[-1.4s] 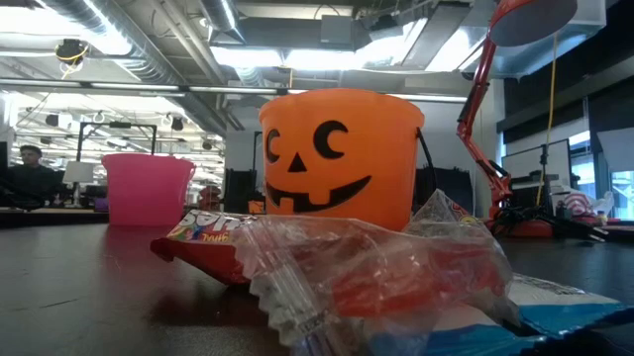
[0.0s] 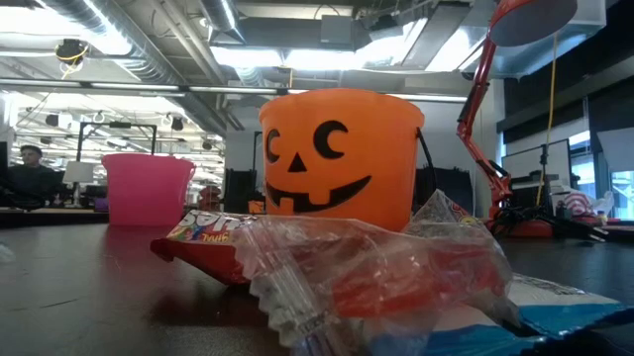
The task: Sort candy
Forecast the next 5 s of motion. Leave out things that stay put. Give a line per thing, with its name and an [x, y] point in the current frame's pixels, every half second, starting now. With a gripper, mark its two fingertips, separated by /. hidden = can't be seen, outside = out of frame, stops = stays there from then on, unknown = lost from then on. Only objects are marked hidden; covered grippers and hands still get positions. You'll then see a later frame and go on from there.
white and blue Hershey's bar: hidden hidden hidden hidden hidden hidden hidden [8, 285] hidden [38, 280] [42, 291]
left gripper: outside outside outside outside outside outside outside [29, 282]/[0, 287] [0, 282]/[0, 287] outside outside

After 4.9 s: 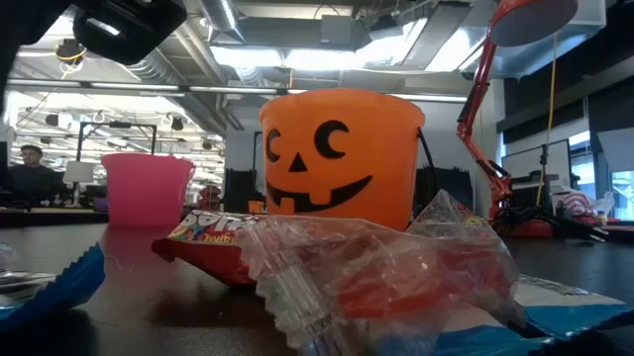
white and blue Hershey's bar: [42, 291] [42, 291] [47, 287] [62, 276] [80, 263] [84, 269] [86, 274] stops
left gripper: outside outside [44, 280]/[0, 280] [45, 232]/[16, 236] [77, 119]/[56, 115] [57, 97]/[21, 91] [67, 178]/[0, 172] [67, 261]/[12, 255] [37, 257]/[13, 261] [31, 245]/[4, 252] outside

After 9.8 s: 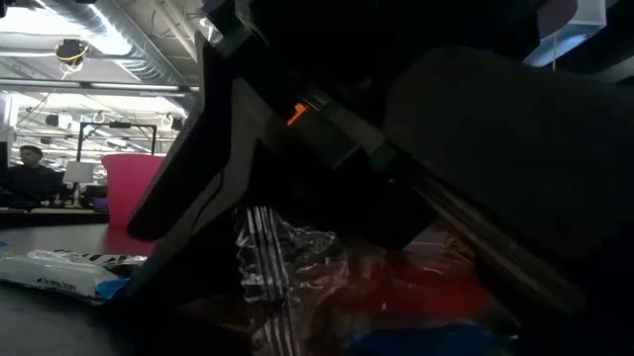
white and blue Hershey's bar: [84, 274] [106, 174] [129, 74] [228, 23] hidden hidden [316, 61] hidden hidden hidden hidden
red candy in clear wrapper: [369, 281] [346, 276] [324, 271] [315, 269] [315, 269] [315, 269] [315, 269] [315, 269] [315, 269] [315, 269] [320, 260]
right gripper: [115, 309]/[135, 232] outside outside outside outside outside [337, 52]/[345, 32] [350, 71]/[354, 17] [350, 35]/[343, 5] outside outside

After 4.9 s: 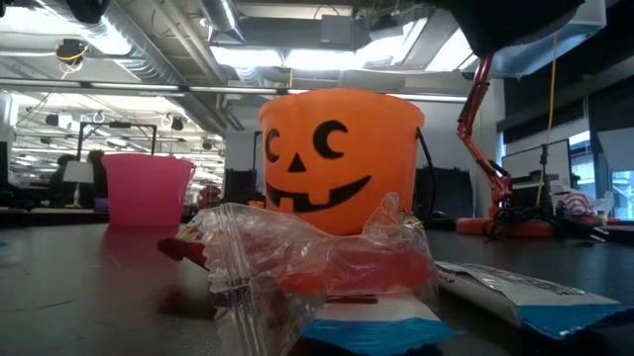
red candy in clear wrapper: [315, 269] [339, 225] [365, 220] [339, 20] hidden hidden hidden hidden hidden hidden hidden
right gripper: outside [411, 274]/[371, 210] [393, 280]/[400, 213] [332, 5]/[317, 0] outside outside outside outside outside outside outside

